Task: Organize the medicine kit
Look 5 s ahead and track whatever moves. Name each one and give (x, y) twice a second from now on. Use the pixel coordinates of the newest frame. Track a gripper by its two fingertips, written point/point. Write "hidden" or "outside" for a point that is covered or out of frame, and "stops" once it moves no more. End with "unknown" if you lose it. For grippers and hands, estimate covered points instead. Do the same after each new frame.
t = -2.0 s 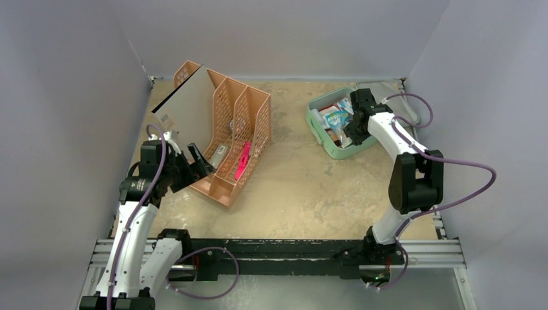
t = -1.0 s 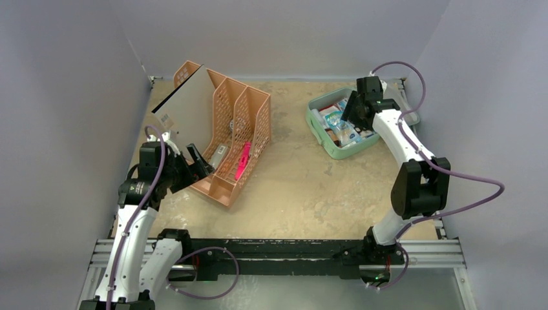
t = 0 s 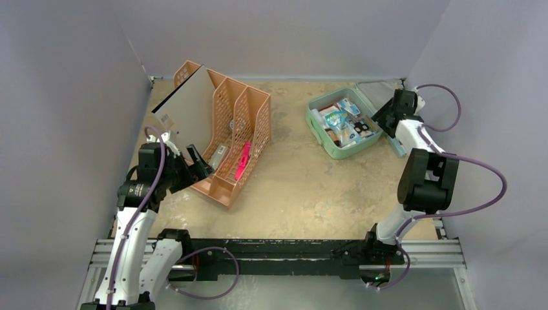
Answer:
mint green medicine kit case: (356, 118) (356, 118) (356, 118) (342, 121) (337, 127) (336, 135) (336, 138) (336, 138) (336, 137) (342, 129) (347, 122)
robot's left gripper: (192, 180)/(213, 170) (190, 180)/(212, 170) (190, 180)/(211, 170) (189, 179)/(211, 169) (189, 179)/(211, 169) (191, 179)/(212, 170) (215, 179)/(231, 175) stops
robot's right gripper: (376, 120)/(386, 129) (378, 126)/(383, 131) (375, 134)/(376, 136) (363, 134)/(364, 135) (360, 144)/(362, 145) (356, 147)/(367, 154) (365, 127)/(380, 144) (367, 123)/(376, 142) (366, 120)/(370, 137) (365, 118)/(370, 131) (365, 113)/(373, 124)

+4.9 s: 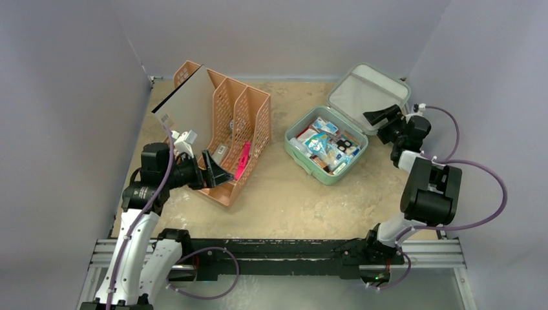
mint green medicine kit case: (347, 123) (346, 121) (340, 121) (335, 126) (328, 141) (326, 144) (326, 144) (326, 145) (326, 147) (325, 152) (318, 156)
robot's left gripper: (217, 178)/(233, 176) (217, 178)/(232, 177) (216, 178)/(232, 177) (216, 178)/(232, 177) (217, 178)/(232, 178) (214, 177)/(230, 175) (216, 168)/(230, 166) (236, 170)/(250, 171) (255, 173)/(269, 176) (265, 171)/(280, 176) (275, 169)/(290, 173)
robot's right gripper: (366, 113)/(373, 125) (364, 111)/(375, 122) (368, 98)/(381, 107) (367, 100)/(381, 106) (364, 105)/(376, 113) (356, 124)/(368, 134) (362, 120)/(373, 126) (361, 132)/(368, 135) (367, 141)/(370, 142) (364, 158)/(367, 160) (352, 172)/(354, 173)

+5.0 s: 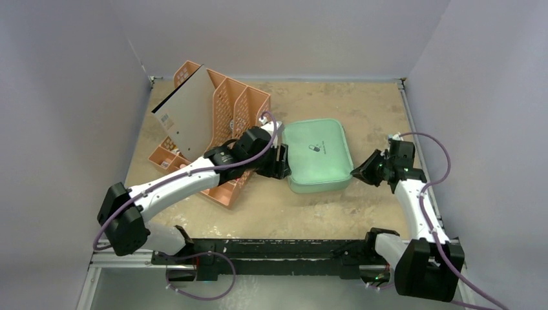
robot's left gripper: (276, 169)/(290, 173) (278, 174)/(291, 178) (283, 174)/(293, 177) (285, 175)/(294, 178) (286, 176)/(295, 178) (287, 176)/(295, 178) (287, 176)/(295, 178) (287, 176)/(295, 178) (290, 164)/(299, 173) (314, 180)/(315, 196) (319, 176)/(319, 185)
robot's right gripper: (352, 172)/(353, 173) (354, 162)/(359, 167) (362, 160)/(364, 169) (359, 164)/(359, 175) (358, 161)/(358, 172) (354, 163)/(354, 173) (354, 168)/(354, 168) (354, 171)/(354, 171) (352, 165)/(352, 165) stops

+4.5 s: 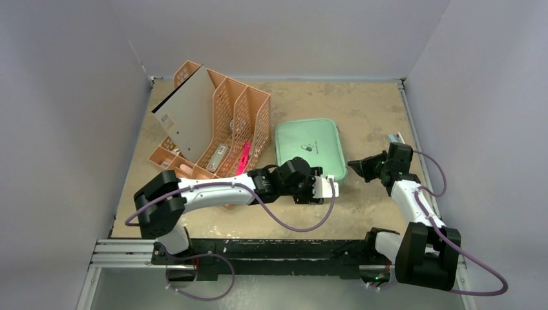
mint green medicine kit case: (311, 155) (313, 154) (315, 152) (313, 148) (313, 148) (313, 148) (313, 148) (314, 148) (318, 148) stops
robot's left gripper: (315, 179)/(315, 195) (319, 176)/(320, 184) (325, 172)/(326, 178) (326, 169)/(328, 175) (327, 169)/(329, 175) (327, 170)/(329, 175) (326, 170)/(329, 175) (327, 170)/(329, 175) (330, 168)/(333, 173) stops
robot's right gripper: (349, 163)/(349, 163) (350, 165)/(350, 165) (356, 165)/(356, 165) (351, 172)/(351, 172) (360, 142)/(366, 151) (355, 142)/(359, 152) (350, 149)/(354, 160) (352, 157)/(352, 157) (355, 157)/(355, 157) (357, 158)/(357, 158) (357, 160)/(357, 161)

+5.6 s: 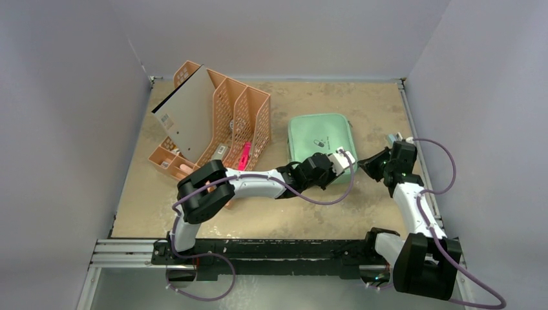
robot's right gripper: (358, 164)/(358, 164) (357, 164)/(357, 165) (341, 185)/(342, 187) (364, 156)/(365, 157) (362, 166)/(366, 164) (358, 164)/(363, 159) (357, 159)/(361, 153) (355, 155)/(356, 153) (355, 153)/(355, 153) (360, 135)/(364, 135) (349, 145)/(356, 146)

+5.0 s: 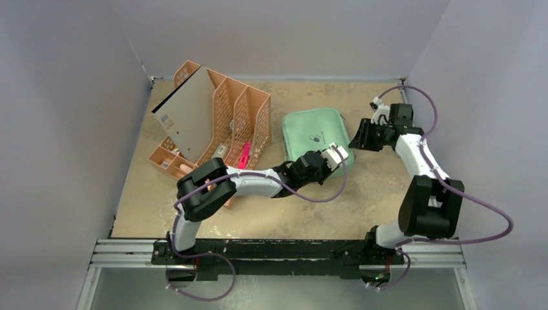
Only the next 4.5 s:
robot's right gripper: (349, 145)/(356, 146) (349, 150)/(353, 150) (350, 150)/(353, 150) (352, 150)/(353, 151) (354, 150)/(354, 150) (359, 151)/(359, 151) (359, 152)/(359, 152) (361, 154)/(361, 154) (359, 159)/(359, 159) (358, 162)/(358, 162)

